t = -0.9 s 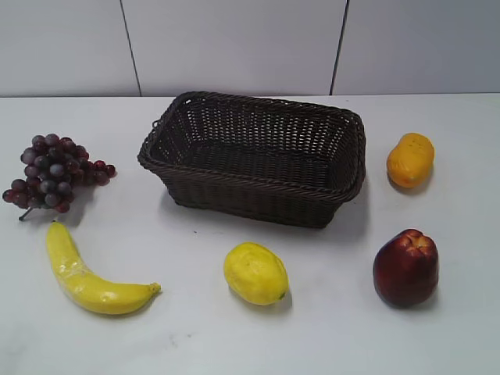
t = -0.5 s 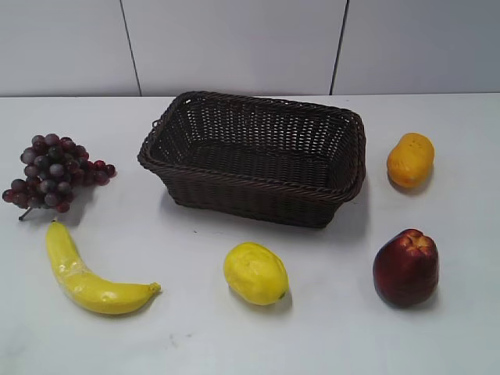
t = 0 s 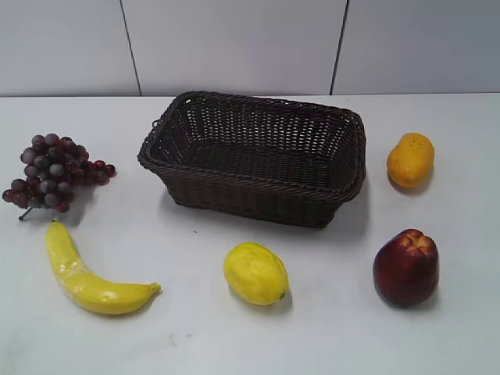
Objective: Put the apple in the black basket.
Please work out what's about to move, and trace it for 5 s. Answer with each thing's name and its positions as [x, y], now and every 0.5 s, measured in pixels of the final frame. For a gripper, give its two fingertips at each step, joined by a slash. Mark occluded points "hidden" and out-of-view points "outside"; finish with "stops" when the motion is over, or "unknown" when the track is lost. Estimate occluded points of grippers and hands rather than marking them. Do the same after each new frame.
dark red apple: [405, 268] [405, 268] [405, 268] [405, 268] [405, 268] [405, 217] [353, 120] [306, 105] [288, 151] [285, 159] [285, 159]
robot's right gripper: outside outside outside [430, 252]/[473, 231] [409, 272]/[453, 252] [412, 254]/[452, 238] [370, 87]/[413, 73] [297, 140]/[329, 126] [289, 160]/[324, 144] [311, 62]/[352, 43] [409, 32]/[460, 14]

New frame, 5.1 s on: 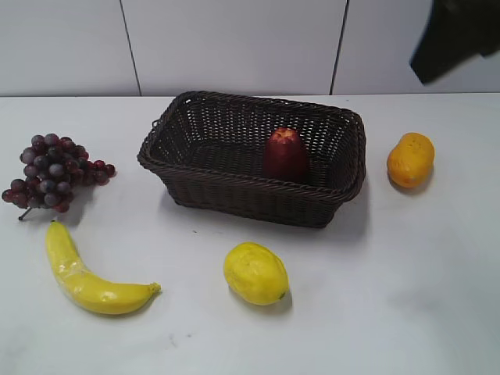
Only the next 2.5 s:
robot's right gripper: [433, 64]/[484, 44] outside outside outside outside outside

